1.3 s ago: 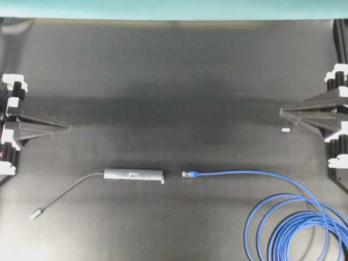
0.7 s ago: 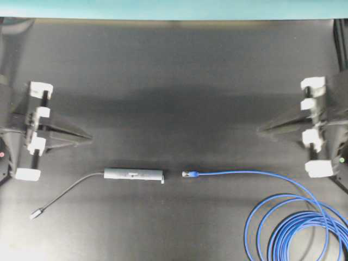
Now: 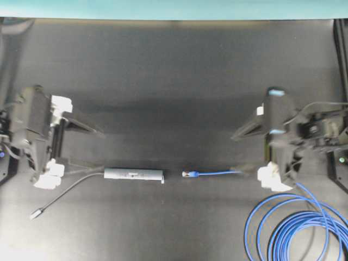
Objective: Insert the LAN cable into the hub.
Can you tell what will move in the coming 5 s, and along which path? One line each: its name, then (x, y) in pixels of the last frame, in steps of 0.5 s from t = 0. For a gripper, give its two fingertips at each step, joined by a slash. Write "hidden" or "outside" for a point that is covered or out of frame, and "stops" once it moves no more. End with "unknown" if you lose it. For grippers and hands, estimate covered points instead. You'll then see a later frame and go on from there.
silver USB hub: (134, 175) (134, 175) (134, 175) (130, 175) (127, 175) (123, 175) (118, 166) (115, 164) (116, 164) (121, 164) (127, 164)
blue LAN cable plug: (190, 174) (190, 174) (190, 174) (190, 174) (190, 174) (190, 174) (190, 174) (190, 174) (190, 175) (185, 173) (180, 171)
robot's left gripper: (114, 130)/(109, 165) (125, 143)/(120, 176) (137, 154)/(134, 183) (147, 161)/(144, 189) (145, 171)/(144, 182) (144, 164)/(143, 177) (136, 154)/(135, 168) (137, 156)/(136, 170) (138, 157)/(137, 170) (149, 158)/(149, 172) (153, 156)/(152, 170)
robot's right gripper: (229, 169)/(229, 132) (215, 178)/(214, 142) (212, 178)/(213, 142) (212, 183)/(214, 147) (212, 186)/(213, 150) (209, 188)/(209, 153) (200, 193)/(198, 160) (194, 189)/(194, 163) (193, 178)/(193, 171) (183, 171)/(183, 163) (177, 171)/(177, 163)

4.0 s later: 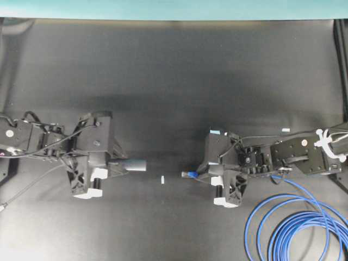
silver USB hub: (116, 164) (121, 164) (127, 164) (133, 164) (134, 165) (136, 167) (138, 167) (139, 168) (140, 169) (141, 169) (142, 166)
blue LAN cable plug: (190, 175) (185, 173) (180, 171) (175, 169) (173, 169) (172, 169) (174, 170) (174, 171) (173, 171) (174, 171) (176, 169)
robot's left gripper: (138, 157)/(137, 170) (150, 158)/(149, 172) (153, 156)/(152, 170) (155, 157)/(154, 171) (157, 159)/(156, 172) (159, 159)/(158, 173) (163, 160)/(162, 173) (166, 160)/(165, 173) (169, 161)/(168, 174) (170, 160)/(169, 174) (168, 158)/(167, 172)
robot's right gripper: (193, 178)/(193, 171) (183, 171)/(183, 163) (178, 171)/(177, 163) (178, 172)/(178, 164) (176, 172)/(175, 164) (173, 172)/(173, 164) (174, 172)/(174, 164) (172, 172)/(172, 164) (170, 172)/(170, 164) (170, 172)/(170, 165) (180, 175)/(181, 157)

